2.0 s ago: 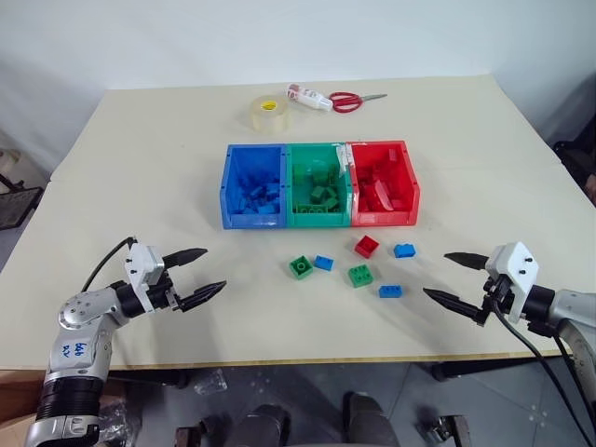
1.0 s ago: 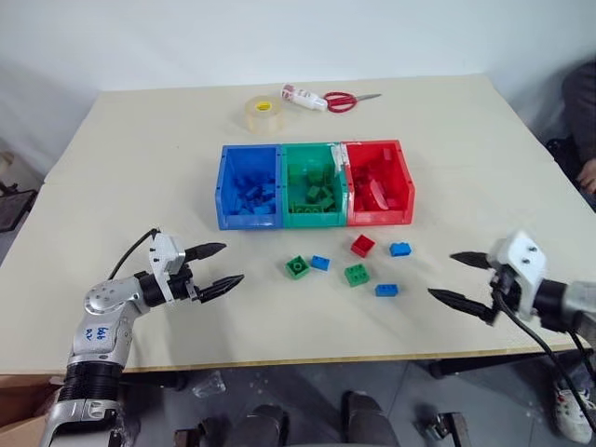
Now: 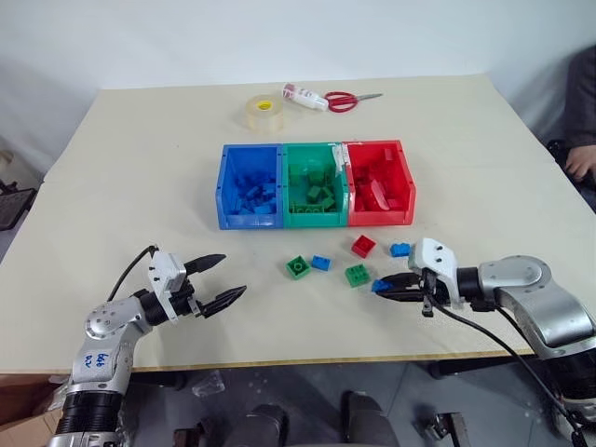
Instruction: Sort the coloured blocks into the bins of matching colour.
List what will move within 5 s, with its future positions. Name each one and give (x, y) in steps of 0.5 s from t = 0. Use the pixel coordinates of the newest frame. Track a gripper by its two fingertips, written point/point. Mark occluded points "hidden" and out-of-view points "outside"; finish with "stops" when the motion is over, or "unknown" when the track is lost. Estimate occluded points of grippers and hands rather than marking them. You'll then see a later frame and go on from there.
blue block: (382, 286) (331, 271) (279, 257) (267, 254) (272, 254) (274, 253) (273, 253) (269, 255) (260, 256) (259, 256) (267, 255)
blue block: (400, 250) hidden hidden hidden (389, 247) (391, 247) (375, 241) (299, 205) (218, 206) (222, 202) (228, 199)
blue block: (320, 264) (314, 264) (308, 264) (305, 263) (310, 263) (312, 263) (311, 263) (307, 263) (300, 263) (299, 263) (307, 263)
green block: (357, 276) (351, 275) (346, 274) (343, 274) (347, 274) (348, 274) (348, 274) (345, 274) (337, 273) (335, 272) (343, 272)
green block: (298, 267) (292, 268) (286, 269) (283, 269) (288, 268) (290, 268) (289, 268) (285, 269) (277, 270) (276, 270) (284, 269)
red block: (363, 246) (357, 245) (350, 244) (347, 244) (352, 244) (354, 245) (353, 245) (348, 244) (341, 243) (339, 242) (347, 243)
right gripper: (380, 279)/(375, 293) (335, 231)/(325, 254) (291, 182)/(275, 214) (332, 232)/(325, 266) (412, 246)/(402, 277) (391, 233)/(381, 260) (369, 233)/(364, 249) (296, 187)/(288, 209) (245, 162)/(226, 198) (335, 216)/(324, 254) (355, 247)/(350, 288)

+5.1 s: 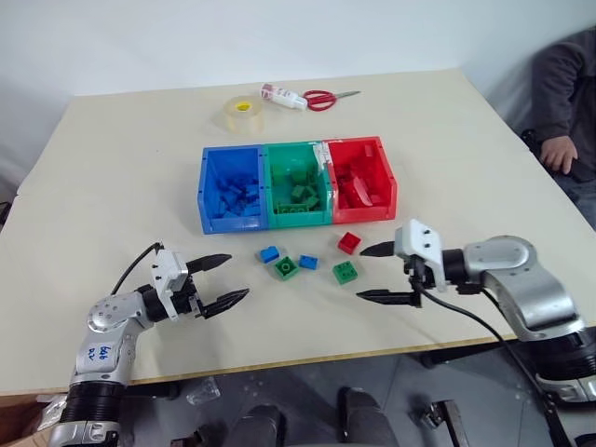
green block: (345, 272) (329, 233) (308, 184) (294, 176) (285, 180) (286, 180) (287, 180) (284, 181) (282, 181) (285, 180) (289, 180)
red block: (348, 243) (350, 243) (348, 243) (347, 243) (347, 243) (352, 239) (358, 218) (360, 173) (353, 185) (356, 187) (361, 187)
left gripper: (232, 256)/(250, 290) (227, 263)/(247, 296) (223, 267)/(244, 301) (227, 263)/(248, 297) (231, 261)/(251, 295) (234, 261)/(252, 295) (235, 261)/(253, 295) (237, 259)/(255, 293) (237, 261)/(256, 295) (239, 264)/(257, 299) (241, 266)/(260, 304)
right gripper: (359, 253)/(356, 294) (329, 217)/(323, 250) (308, 171)/(298, 195) (336, 198)/(326, 225) (380, 247)/(372, 279) (371, 242)/(357, 270) (361, 215)/(343, 235) (369, 177)/(352, 185) (369, 175)/(347, 206) (362, 218)/(349, 255) (359, 250)/(351, 290)

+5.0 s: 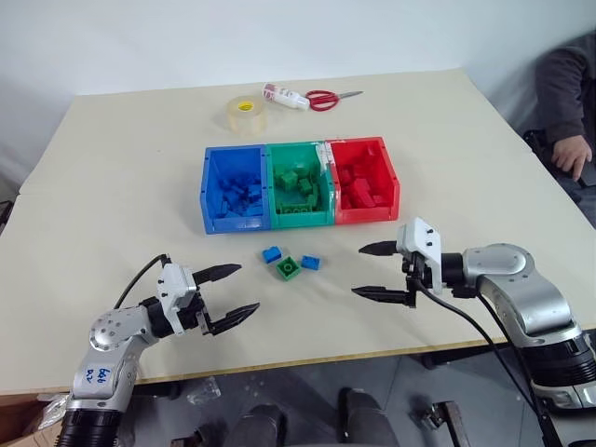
blue block: (310, 263) (312, 263) (314, 263) (306, 249) (294, 228) (270, 212) (253, 207) (236, 202) stops
left gripper: (241, 266)/(260, 304) (272, 254)/(290, 292) (305, 244)/(322, 280) (308, 235)/(321, 262) (299, 218)/(306, 235) (264, 217)/(274, 233) (227, 241)/(241, 268) (189, 265)/(208, 304) (195, 273)/(213, 314) (261, 248)/(276, 290) (270, 250)/(280, 288)
right gripper: (359, 250)/(351, 290) (369, 258)/(359, 298) (383, 262)/(369, 301) (382, 257)/(368, 295) (377, 245)/(365, 285) (373, 239)/(364, 278) (368, 239)/(363, 280) (363, 239)/(361, 281) (359, 239)/(361, 281) (355, 237)/(356, 280) (356, 238)/(355, 281)

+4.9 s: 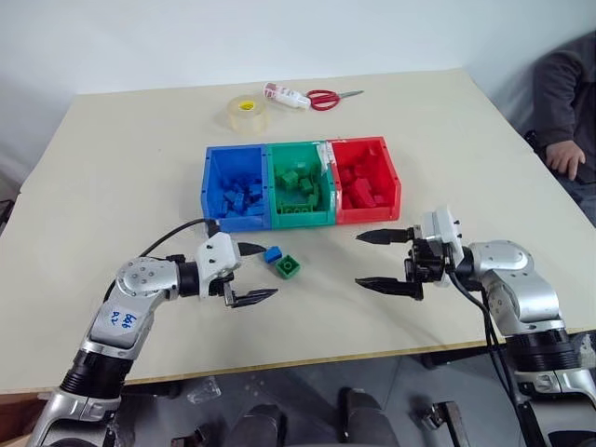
blue block: (272, 254) hidden hidden (276, 261) (275, 260) (273, 260) (275, 260) (273, 260) (270, 252) (259, 232) (236, 208)
green block: (288, 266) (294, 265) (300, 263) (304, 232) (305, 198) (298, 189) (299, 189) (296, 189) stops
left gripper: (267, 250)/(278, 290) (281, 253)/(289, 282) (294, 257)/(299, 274) (296, 227)/(306, 243) (291, 178)/(313, 207) (261, 203)/(281, 237) (225, 240)/(243, 276) (252, 251)/(267, 286) (270, 245)/(280, 268) (258, 221)/(270, 235) (233, 184)/(261, 207)
right gripper: (356, 237)/(355, 280) (359, 240)/(356, 282) (362, 242)/(356, 285) (363, 240)/(357, 283) (364, 236)/(357, 278) (363, 234)/(358, 277) (362, 233)/(360, 277) (362, 236)/(361, 279) (366, 241)/(363, 284) (369, 239)/(364, 282) (366, 236)/(361, 279)

